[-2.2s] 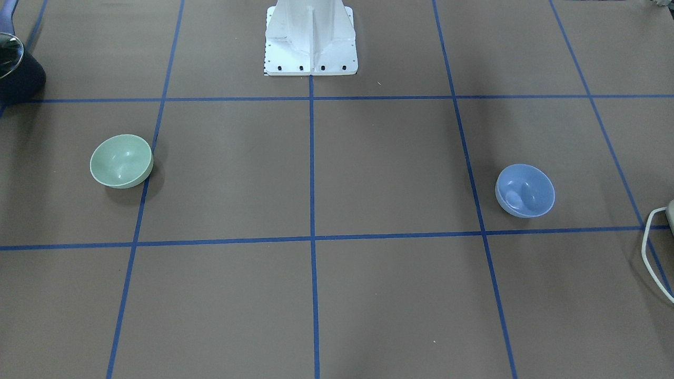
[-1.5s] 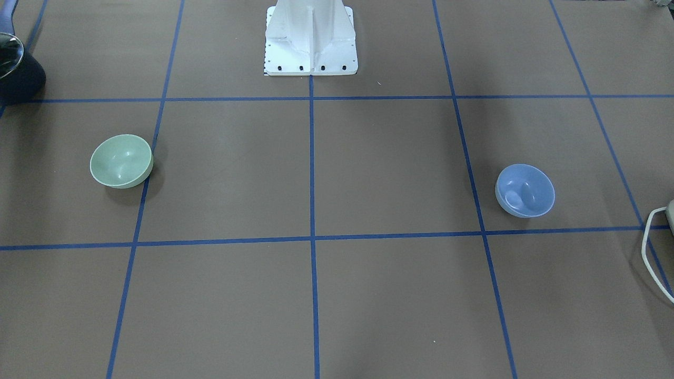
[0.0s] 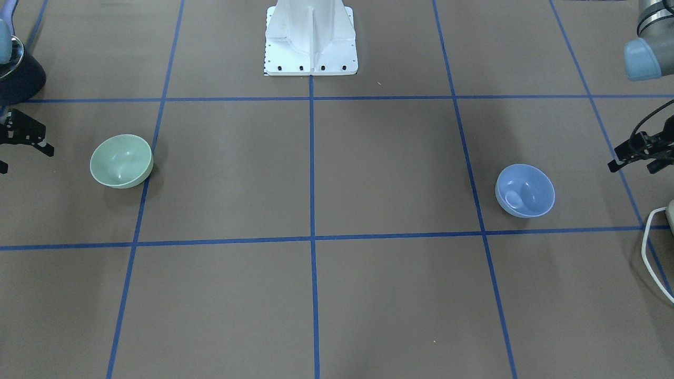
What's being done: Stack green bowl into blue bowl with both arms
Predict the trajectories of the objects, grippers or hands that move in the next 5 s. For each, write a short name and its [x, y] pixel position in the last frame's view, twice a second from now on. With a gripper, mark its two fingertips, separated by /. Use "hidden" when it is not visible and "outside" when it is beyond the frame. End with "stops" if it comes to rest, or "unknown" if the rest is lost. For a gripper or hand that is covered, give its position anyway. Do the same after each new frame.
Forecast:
green bowl: [121, 161] [121, 161] [121, 161] [121, 161] [122, 161] [122, 161] [121, 160] [123, 160] [129, 164] [135, 167] [163, 166]
blue bowl: [524, 191] [524, 191] [524, 191] [524, 191] [523, 191] [522, 191] [520, 192] [504, 192] [475, 190] [446, 188] [403, 179]
robot's left gripper: [652, 170]/[614, 168] [607, 180]/[572, 178] [591, 190]/[558, 187] [574, 194]/[545, 192] [555, 194]/[535, 192] [548, 194]/[536, 193] [545, 194]/[538, 194] [539, 194]/[538, 194] [532, 196]/[530, 196] [493, 196]/[492, 196] [423, 177]/[422, 177]
robot's right gripper: [50, 155]/[7, 170] [72, 161]/[35, 177] [81, 160]/[47, 175] [96, 156]/[65, 171] [108, 158]/[81, 171] [110, 164]/[95, 170] [104, 169]/[97, 172] [103, 170]/[100, 171] [104, 169]/[102, 170] [104, 178]/[102, 179] [133, 185]/[130, 186]

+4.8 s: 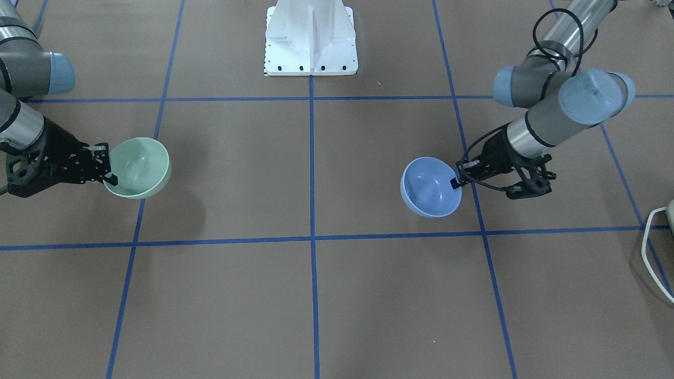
green bowl: [138, 168] [190, 163] [239, 158] [261, 151] [279, 145] [286, 142] [293, 139] [301, 140] [310, 143] stops
blue bowl: [431, 187] [374, 170] [322, 155] [318, 157] [315, 158] stops
robot's left gripper: [456, 186]/[455, 186] [385, 165]/[384, 165] [348, 153]/[347, 153] [341, 154]/[339, 154] [341, 155]/[339, 155] [345, 154]/[330, 155] [370, 158]/[337, 158] [391, 163]/[357, 161] [410, 168]/[376, 165] [422, 170]/[388, 168] [423, 171]/[390, 168]
robot's right gripper: [116, 184]/[114, 185] [154, 185]/[151, 186] [217, 174]/[214, 175] [249, 165]/[246, 165] [252, 163]/[250, 164] [258, 159]/[255, 160] [267, 155]/[264, 157] [275, 154]/[272, 155] [288, 159]/[285, 160] stops

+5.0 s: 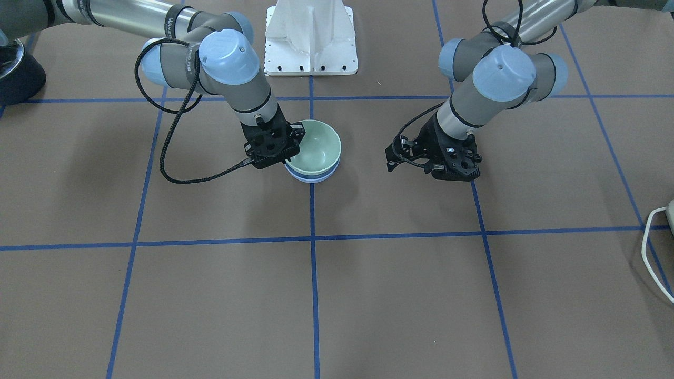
robot's left gripper: [423, 171]/[390, 168] [425, 171]/[391, 169] [425, 171]/[391, 169] [425, 171]/[391, 169] [442, 174]/[407, 171] [530, 174]/[493, 166] [615, 165]/[577, 155] [670, 148]/[630, 138] outside/[649, 128] outside/[672, 123] outside
robot's right gripper: [289, 164]/[286, 165] [290, 162]/[288, 163] [293, 161]/[283, 165] [303, 156]/[268, 170] [272, 177]/[235, 196] [202, 197]/[159, 218] [85, 200]/[35, 215] outside outside outside outside

